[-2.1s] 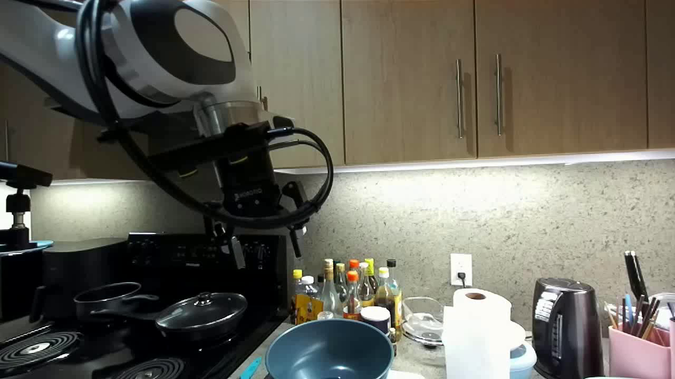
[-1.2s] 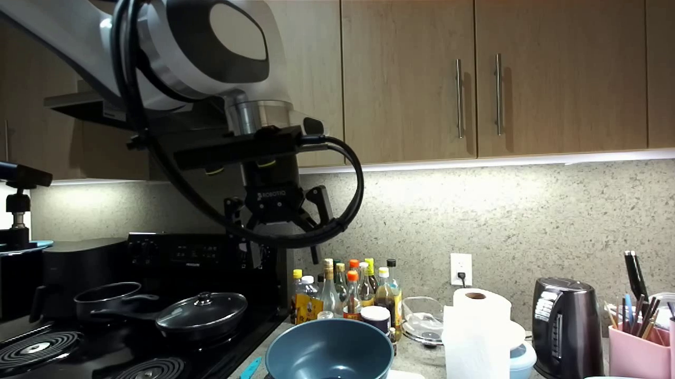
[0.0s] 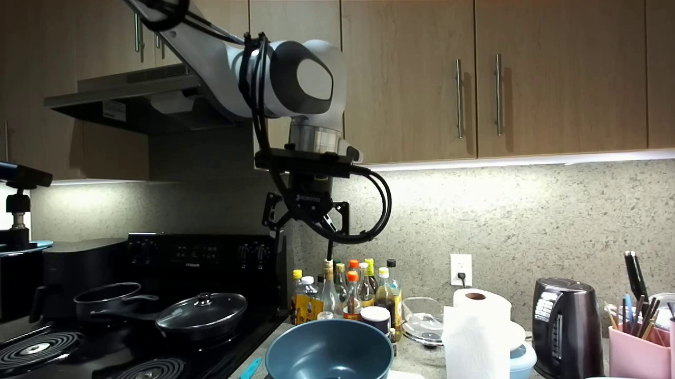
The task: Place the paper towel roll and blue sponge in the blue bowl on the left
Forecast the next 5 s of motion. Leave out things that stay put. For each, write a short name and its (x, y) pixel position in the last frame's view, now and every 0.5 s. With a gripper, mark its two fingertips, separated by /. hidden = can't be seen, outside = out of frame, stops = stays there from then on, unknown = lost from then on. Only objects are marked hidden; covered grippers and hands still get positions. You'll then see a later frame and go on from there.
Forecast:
gripper: (328, 259)/(280, 252) (336, 281)/(291, 268) (338, 283)/(293, 271) (370, 296)/(322, 279) (413, 325)/(361, 303) (442, 324)/(388, 307) (466, 318)/(410, 306) (467, 318)/(411, 307) (486, 307)/(434, 301) (498, 295)/(450, 295) (485, 286)/(442, 290)

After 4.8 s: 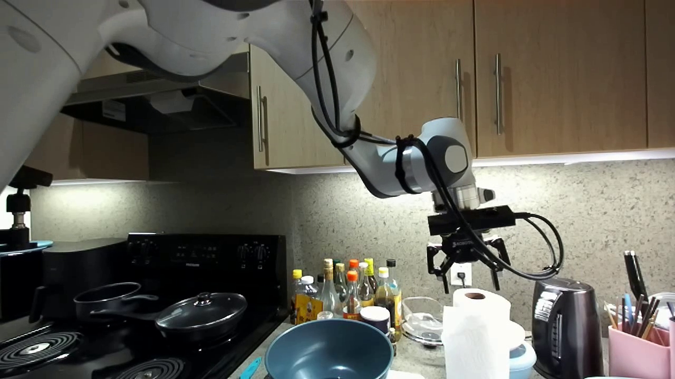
white paper towel roll: (479, 358) (479, 358) (479, 358) (479, 358) (479, 358) (479, 358) (481, 354) (479, 345) (474, 329) (469, 313) (454, 306)
gripper: (494, 289)/(449, 292) (477, 287)/(437, 292) (482, 292)/(440, 295) (473, 299)/(431, 302) (471, 321)/(428, 321) (470, 321)/(446, 321) (465, 318)/(458, 318) (468, 302)/(463, 303) (457, 281)/(452, 282) (450, 259)/(444, 261) (432, 247)/(427, 249)

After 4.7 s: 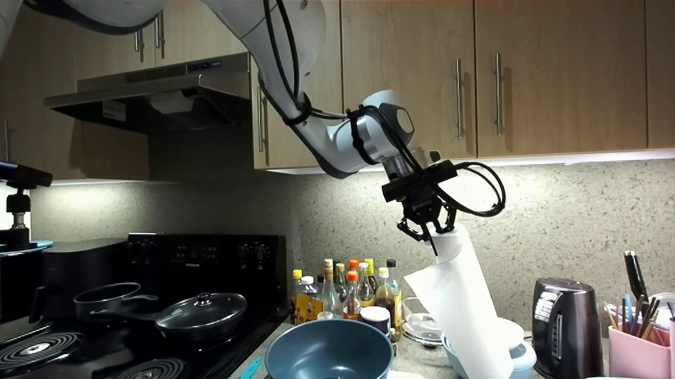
white paper towel roll: (466, 305) (443, 306) (420, 306) (402, 304) (394, 299) (387, 293) (372, 291) (353, 291) (358, 318) (354, 335) (348, 349)
gripper: (444, 252)/(439, 254) (420, 246)/(415, 247) (403, 249)/(398, 250) (383, 264)/(379, 265) (377, 256)/(373, 257) (369, 247)/(364, 248) (343, 241)/(338, 242) (331, 253)/(327, 253) (338, 278)/(334, 278) (344, 287)/(339, 287) (354, 287)/(336, 288)

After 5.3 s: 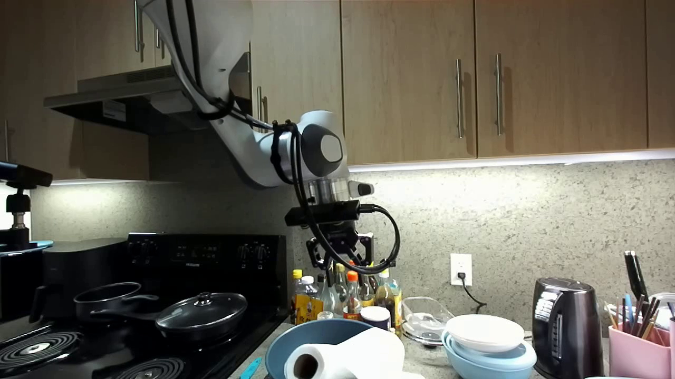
gripper: (360, 285)/(333, 285) (368, 280)/(329, 281) (368, 280)/(329, 281) (379, 285)/(340, 285) (392, 305)/(353, 302) (415, 330)/(374, 322) (450, 371)/(403, 357) outside/(417, 374) outside outside outside

